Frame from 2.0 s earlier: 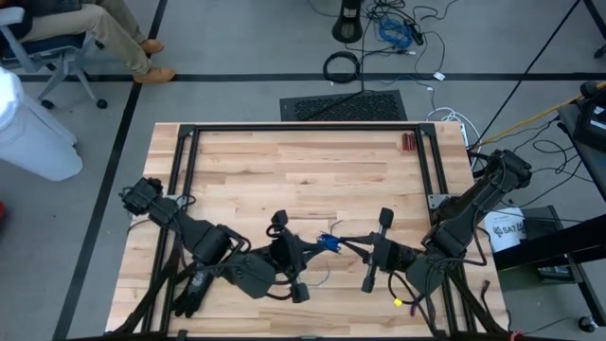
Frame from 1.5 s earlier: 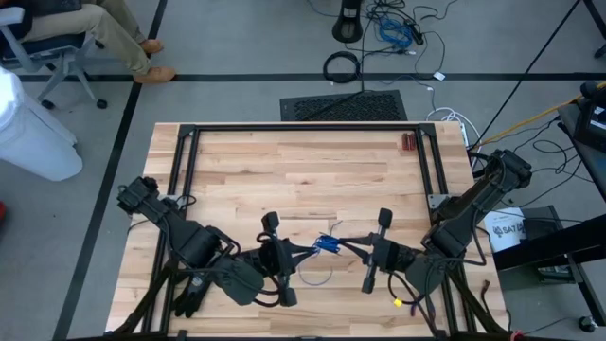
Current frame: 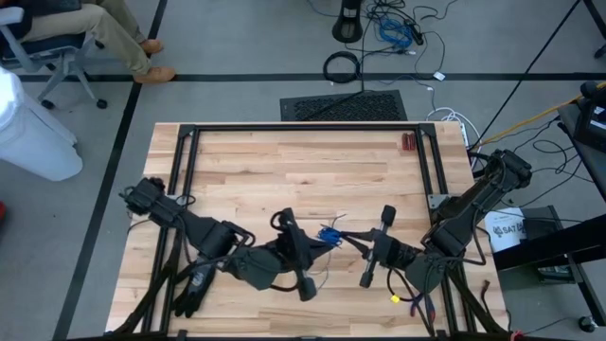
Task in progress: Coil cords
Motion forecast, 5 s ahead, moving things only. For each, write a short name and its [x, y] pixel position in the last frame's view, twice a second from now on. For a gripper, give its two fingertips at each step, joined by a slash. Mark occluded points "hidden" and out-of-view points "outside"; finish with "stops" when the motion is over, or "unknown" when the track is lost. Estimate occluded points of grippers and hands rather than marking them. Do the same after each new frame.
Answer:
blue cord on a spool: [329, 237] [330, 236] [330, 237] [331, 243] [341, 254] [351, 267] [355, 271] [358, 272] stops
robot's left gripper: [334, 244]/[334, 244] [353, 252]/[353, 252] [352, 259]/[354, 264] [352, 267]/[355, 276] [353, 279]/[355, 289] [335, 290]/[336, 299] [328, 288]/[329, 298] [339, 287]/[341, 296] [360, 299]/[361, 309] [367, 290]/[369, 300] [369, 281]/[372, 300]
robot's right gripper: [340, 234]/[340, 234] [341, 232]/[341, 232] [342, 234]/[342, 234] [343, 239]/[343, 239] [353, 248]/[353, 248] [363, 259]/[363, 259] [368, 264]/[368, 264] [375, 267]/[375, 267] stops

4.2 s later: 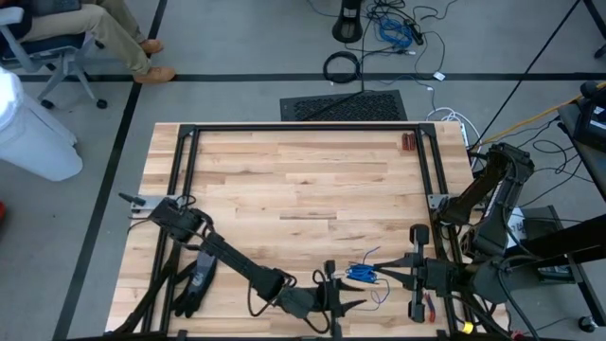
blue cord on a spool: [362, 275] [362, 275] [362, 275] [362, 275] [362, 275] [362, 275] [362, 278] [362, 281] [357, 280] [351, 277] [348, 276]
robot's left gripper: [364, 293]/[366, 302] [368, 287]/[370, 301] [370, 279]/[373, 297] [374, 286]/[375, 301] [374, 291]/[375, 296] [371, 286]/[371, 286] [355, 272]/[355, 272] [318, 256]/[318, 257] [307, 254]/[307, 254] [312, 266]/[312, 266] [312, 264]/[312, 264]
robot's right gripper: [374, 267]/[374, 267] [374, 267]/[374, 267] [374, 267]/[374, 267] [374, 267]/[374, 267] [374, 267]/[374, 267] [374, 269]/[374, 269] [375, 271]/[375, 271] [376, 274]/[376, 274] [370, 271]/[370, 271] [361, 269]/[361, 269] [361, 268]/[361, 268]

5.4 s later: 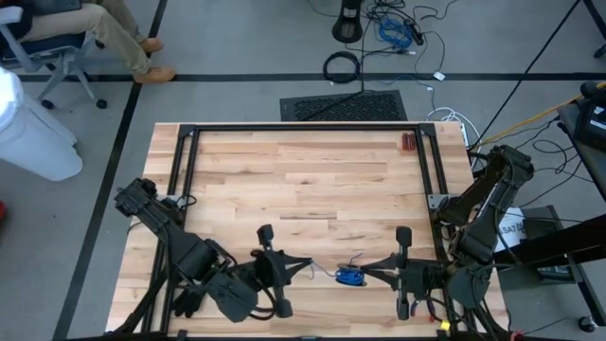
blue cord on a spool: [348, 276] [343, 260] [341, 255] [340, 251] [339, 249] [340, 252] [344, 256] [353, 267] [362, 278] [365, 282] [365, 283]
robot's left gripper: [312, 259]/[312, 259] [324, 260]/[324, 260] [349, 269]/[349, 269] [363, 267]/[363, 267] [361, 266]/[361, 266] [356, 273]/[357, 277] [341, 297]/[342, 305] [355, 303]/[355, 310] [365, 302]/[365, 310] [371, 308]/[371, 315] [373, 307]/[374, 314]
robot's right gripper: [361, 269]/[361, 269] [355, 254]/[355, 254] [351, 243]/[351, 243] [351, 243]/[351, 243] [351, 243]/[351, 243] [351, 246]/[351, 246] [356, 250]/[356, 250] [370, 266]/[370, 266] [376, 273]/[376, 273] stops

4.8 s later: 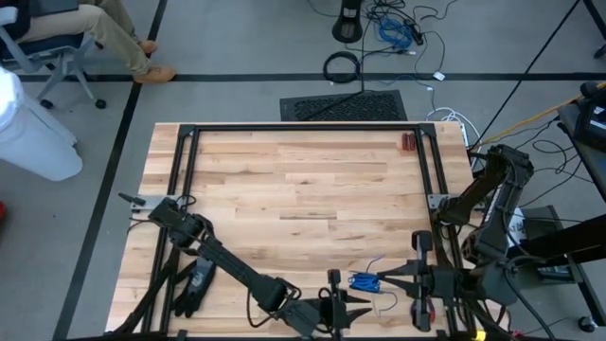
robot's left gripper: [371, 303]/[371, 310] [376, 305]/[377, 318] [378, 304]/[379, 318] [382, 295]/[383, 308] [383, 299]/[384, 311] [384, 304]/[384, 305] [379, 292]/[379, 292] [367, 283]/[367, 284] [330, 266]/[330, 266] [314, 264]/[314, 264] [301, 268]/[301, 268]

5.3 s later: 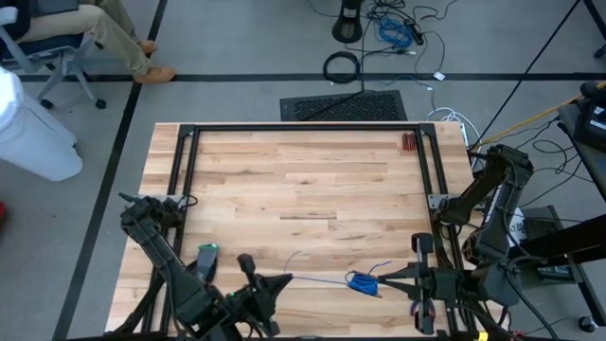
blue cord on a spool: [362, 283] [361, 283] [353, 290] [344, 272] [340, 257] [337, 244] [335, 234] [335, 234] [336, 236] [339, 241] [341, 242]
robot's left gripper: [292, 275]/[292, 275] [293, 284]/[293, 284] [293, 279]/[293, 279] [298, 271]/[298, 271] [318, 253]/[318, 253] [330, 243]/[330, 243] [349, 252]/[349, 252] [354, 255]/[354, 255] [353, 262]/[356, 270] [349, 283]/[351, 292] [361, 275]/[361, 276]
robot's right gripper: [381, 281]/[381, 281] [376, 276]/[376, 276] [367, 282]/[367, 282] [356, 267]/[356, 267] [352, 249]/[352, 249] [349, 233]/[349, 233] [348, 232]/[348, 232] [348, 231]/[348, 231] [349, 234]/[349, 234] [354, 239]/[354, 239] [354, 240]/[354, 240]

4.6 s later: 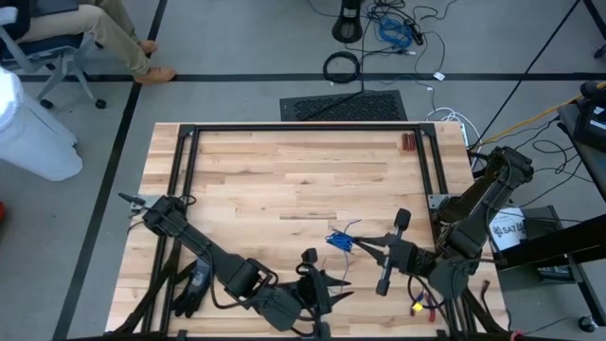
blue cord on a spool: [340, 242] [342, 242] [342, 246] [342, 246] [350, 254] stops
robot's left gripper: [351, 283]/[353, 291] [363, 273]/[363, 273] [363, 276]/[363, 277] [352, 304]/[352, 313] [334, 319]/[334, 328] [334, 324]/[334, 334] [351, 303]/[352, 315] [379, 301]/[378, 312] [349, 317]/[349, 327] outside outside
robot's right gripper: [354, 239]/[354, 239] [354, 239]/[354, 239] [354, 240]/[354, 240] [354, 241]/[354, 241] [363, 248]/[363, 248] stops

